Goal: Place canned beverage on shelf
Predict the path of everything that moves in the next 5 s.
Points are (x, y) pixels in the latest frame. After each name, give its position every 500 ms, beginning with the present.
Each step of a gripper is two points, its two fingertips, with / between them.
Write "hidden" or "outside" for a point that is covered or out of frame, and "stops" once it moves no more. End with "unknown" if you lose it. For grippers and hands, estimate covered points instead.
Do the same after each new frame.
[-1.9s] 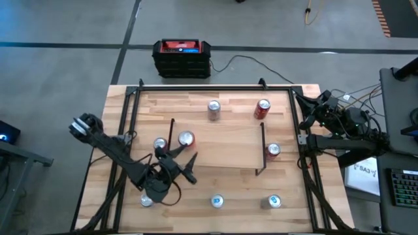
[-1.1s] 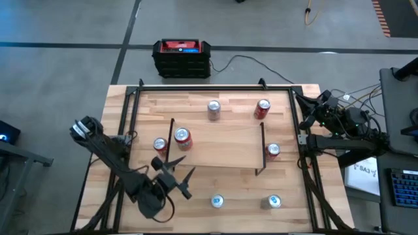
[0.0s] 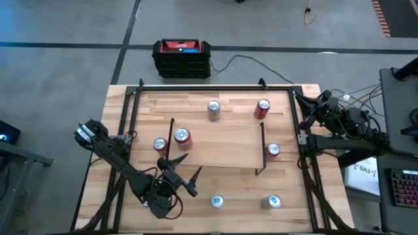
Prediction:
robot's left gripper: (189, 155)/(202, 167) (190, 156)/(204, 170) (186, 161)/(200, 176) (186, 164)/(199, 180) (180, 159)/(195, 177) (161, 125)/(178, 145) (180, 127)/(196, 148) (224, 150)/(227, 173) (183, 135)/(193, 152) (162, 125)/(171, 141) (148, 134)/(158, 147)

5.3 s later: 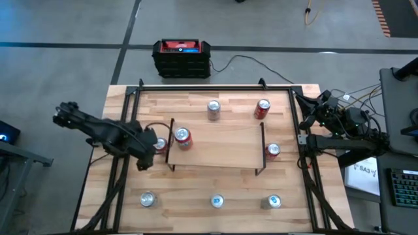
red soda can: (161, 147) (161, 147) (161, 147) (161, 147) (161, 147) (161, 147) (161, 147) (161, 147) (159, 145) (156, 144) (151, 146)
robot's left gripper: (147, 141)/(152, 157) (152, 139)/(154, 156) (155, 136)/(158, 152) (156, 132)/(158, 147) (158, 134)/(158, 149) (159, 136)/(159, 150) (161, 136)/(161, 151) (162, 138)/(163, 152) (161, 139)/(162, 150) (155, 134)/(157, 146) (146, 137)/(150, 149)

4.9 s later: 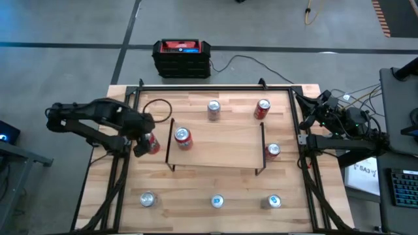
red soda can: (151, 144) (152, 156) (168, 170) (181, 171) (183, 165) (184, 159) hidden hidden hidden hidden hidden
robot's left gripper: (146, 135)/(150, 147) (146, 147)/(151, 160) (163, 162)/(167, 176) (177, 161)/(179, 177) (178, 157)/(181, 172) (181, 150)/(184, 164) (181, 148)/(184, 162) (182, 145)/(185, 159) (182, 143)/(186, 157) (182, 146)/(186, 160) (180, 146)/(184, 160)

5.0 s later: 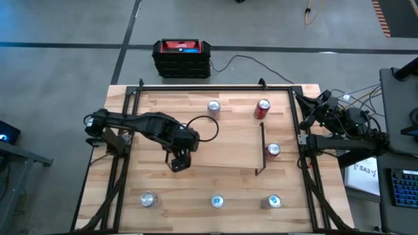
robot's left gripper: (180, 146)/(184, 160) (180, 144)/(184, 159) (180, 144)/(185, 159) (182, 138)/(188, 154) (180, 145)/(181, 161) (182, 163)/(183, 176) (184, 165)/(186, 175) (184, 163)/(186, 173) (185, 159)/(187, 169) (186, 160)/(188, 171) (180, 137)/(181, 149)

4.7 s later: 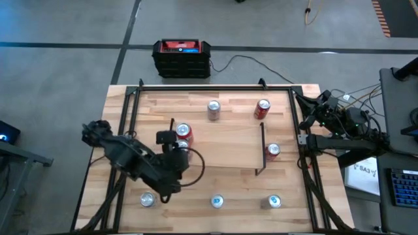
robot's left gripper: (187, 153)/(189, 165) (178, 131)/(179, 143) (172, 121)/(174, 132) (168, 120)/(171, 129) (160, 109)/(166, 116) (163, 104)/(169, 111) (168, 98)/(173, 106) (164, 92)/(170, 98) stops
robot's right gripper: (287, 98)/(287, 97) (287, 98)/(287, 97) (287, 98)/(287, 97) (287, 98)/(287, 97) (287, 98)/(287, 97) (287, 98)/(287, 97) (287, 98)/(287, 97) (287, 98)/(287, 97) (287, 98)/(287, 97) (287, 98)/(287, 97) (293, 92)/(293, 91)

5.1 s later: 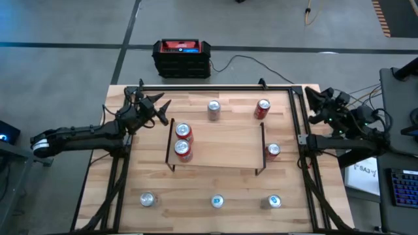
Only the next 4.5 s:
robot's left gripper: (165, 93)/(171, 99) (165, 93)/(171, 99) (165, 93)/(171, 99) (167, 94)/(173, 101) (170, 97)/(176, 103) (173, 101)/(178, 107) (174, 105)/(179, 111) (172, 103)/(178, 109) (156, 90)/(162, 96) (151, 96)/(157, 102)
robot's right gripper: (292, 90)/(292, 90) (267, 82)/(269, 81) (251, 73)/(255, 69) (228, 92)/(231, 89) (220, 96)/(223, 92) stops

